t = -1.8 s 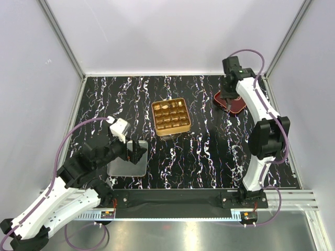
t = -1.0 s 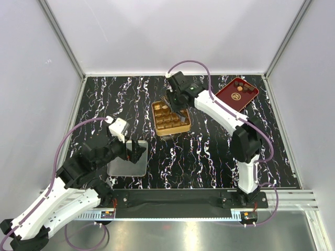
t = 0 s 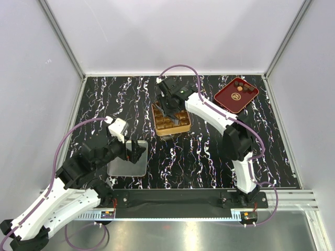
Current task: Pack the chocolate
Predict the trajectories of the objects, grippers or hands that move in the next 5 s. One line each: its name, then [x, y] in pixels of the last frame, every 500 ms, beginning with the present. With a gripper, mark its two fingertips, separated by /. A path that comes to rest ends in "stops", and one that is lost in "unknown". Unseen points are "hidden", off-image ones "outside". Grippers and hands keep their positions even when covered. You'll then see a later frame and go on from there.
metal tongs: [166, 113] [175, 102] [224, 86] [243, 84] [245, 87] [244, 93] [243, 94] [243, 94] [237, 96] [218, 101] [200, 105]
dark chocolate: [245, 89] [245, 89] hidden hidden hidden hidden hidden hidden hidden hidden [187, 94]
robot's right gripper: [164, 115]/[171, 113] [167, 106]/[174, 104] [231, 81]/[238, 83] [238, 88]/[245, 89] [243, 92]/[250, 93] [241, 97]/[247, 99] [240, 96]/[246, 98] [240, 96]/[247, 98] [241, 100]/[246, 101] [236, 99]/[241, 100] [196, 107]/[201, 107]

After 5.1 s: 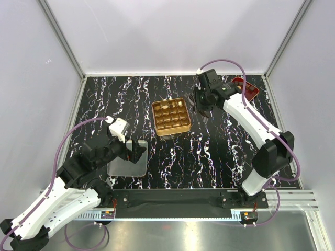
metal tongs: [197, 108] [195, 110] [192, 111] [196, 109] [225, 97] [242, 91] [243, 91] [241, 91] [239, 96] [239, 98] [219, 101]
dark chocolate: [189, 97] [186, 100] [183, 103] [181, 106] [181, 109] stops
robot's right gripper: [194, 110]/[199, 110] [190, 117]/[195, 116] [189, 119]/[195, 118] [189, 112]/[196, 111] [230, 94]/[238, 94] [238, 96]/[246, 97] [237, 96]/[245, 98] [236, 93]/[243, 95] [236, 95]/[242, 97] [236, 98]/[241, 99] [239, 100]/[243, 101]

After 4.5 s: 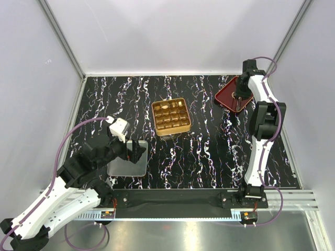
metal tongs: [239, 98] [218, 101] [197, 105] [180, 116] [182, 119] [182, 120] [182, 118] [188, 105] [221, 83] [240, 87] [251, 84]
round caramel-coloured chocolate: hidden hidden [175, 90] [168, 100] [171, 105] [171, 107] [174, 112] stops
robot's left gripper: [129, 139]/[145, 148] [129, 139]/[145, 148] [129, 139]/[145, 148] [129, 139]/[145, 148] [129, 139]/[145, 148] [129, 139]/[145, 148] [129, 139]/[145, 148] [127, 138]/[144, 146] [114, 125]/[133, 126] [114, 126]/[134, 125] [114, 122]/[135, 122]
robot's right gripper: [237, 99]/[241, 100] [239, 100]/[243, 101] [206, 99]/[211, 99] [178, 119]/[183, 118] [181, 122]/[185, 121] [180, 123]/[186, 121] [180, 123]/[187, 121] [181, 105]/[188, 103] [218, 84]/[224, 85] [235, 93]/[241, 95] [248, 90]/[254, 93]

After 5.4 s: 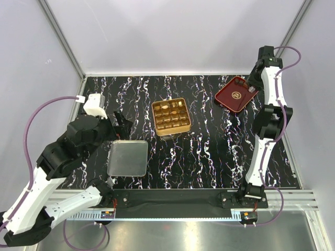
metal tongs: [254, 82] [254, 83] [253, 85] [251, 89] [249, 94] [250, 91] [245, 96] [207, 103] [184, 117] [176, 122] [174, 118]
square brown chocolate: hidden hidden hidden hidden hidden hidden hidden [194, 88] [173, 104] [166, 111] [164, 107]
robot's left gripper: [111, 122]/[132, 122] [111, 123]/[132, 123] [109, 123]/[130, 122] [108, 123]/[129, 122] [104, 122]/[125, 121] [102, 121]/[124, 119] [114, 121]/[135, 119] [122, 130]/[141, 130] [121, 134]/[140, 137] [120, 135]/[139, 138] [120, 136]/[139, 139]
robot's right gripper: [250, 87]/[256, 90] [249, 88]/[255, 92] [248, 90]/[254, 93] [247, 92]/[253, 95] [246, 96]/[250, 98] [245, 94]/[249, 96] [239, 100]/[243, 102] [210, 103]/[214, 104] [179, 121]/[184, 121] [174, 125]/[179, 125] [171, 120]/[177, 119]

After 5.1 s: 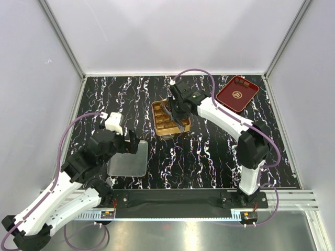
metal tongs: [173, 118] [174, 119] [192, 104] [224, 90] [237, 87] [237, 86] [237, 86] [238, 87] [239, 89] [240, 88] [242, 83]
square brown chocolate: [163, 107] [166, 112] stops
robot's right gripper: [171, 119]/[177, 119] [171, 121]/[178, 120] [176, 110]/[183, 109] [235, 90]/[243, 92] [235, 90]/[241, 91] [233, 86]/[239, 86] [237, 87]/[243, 87] [236, 88]/[242, 88] [236, 90]/[241, 90] [237, 91]/[242, 91] [238, 85]/[244, 85]

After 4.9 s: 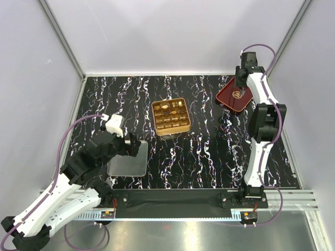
metal tongs: [242, 83] [241, 82] [240, 86] [239, 88] [240, 87] [240, 87] [240, 88] [240, 91] [240, 93] [242, 92] [218, 96]
robot's right gripper: [238, 86]/[244, 86] [237, 85]/[243, 85] [236, 89]/[242, 88] [236, 90]/[241, 89] [237, 89]/[242, 88] [237, 89]/[243, 89] [237, 89]/[243, 88] [238, 93]/[244, 93] [238, 95]/[244, 95] [238, 94]/[243, 94] [227, 93]/[231, 93]

